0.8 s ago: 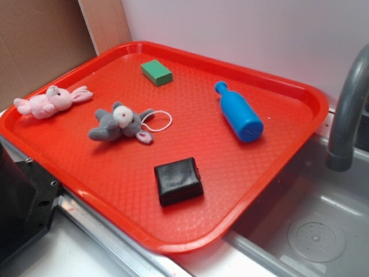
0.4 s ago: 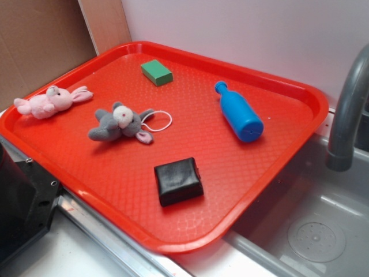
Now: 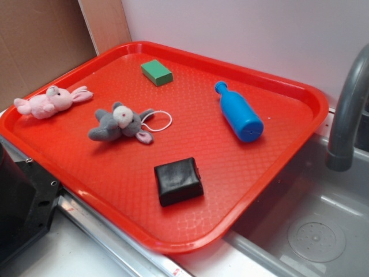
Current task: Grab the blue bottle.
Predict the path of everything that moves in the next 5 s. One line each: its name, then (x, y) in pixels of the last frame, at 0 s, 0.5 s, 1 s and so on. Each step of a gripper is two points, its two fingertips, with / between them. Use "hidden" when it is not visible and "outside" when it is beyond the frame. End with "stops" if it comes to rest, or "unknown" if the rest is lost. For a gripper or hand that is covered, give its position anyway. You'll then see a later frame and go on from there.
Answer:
robot's right gripper: outside outside outside outside outside (171, 39)/(221, 40) (174, 69)/(219, 74) (193, 76)/(237, 83) (200, 79)/(245, 86) (222, 88)/(269, 96) (214, 118)/(259, 126)

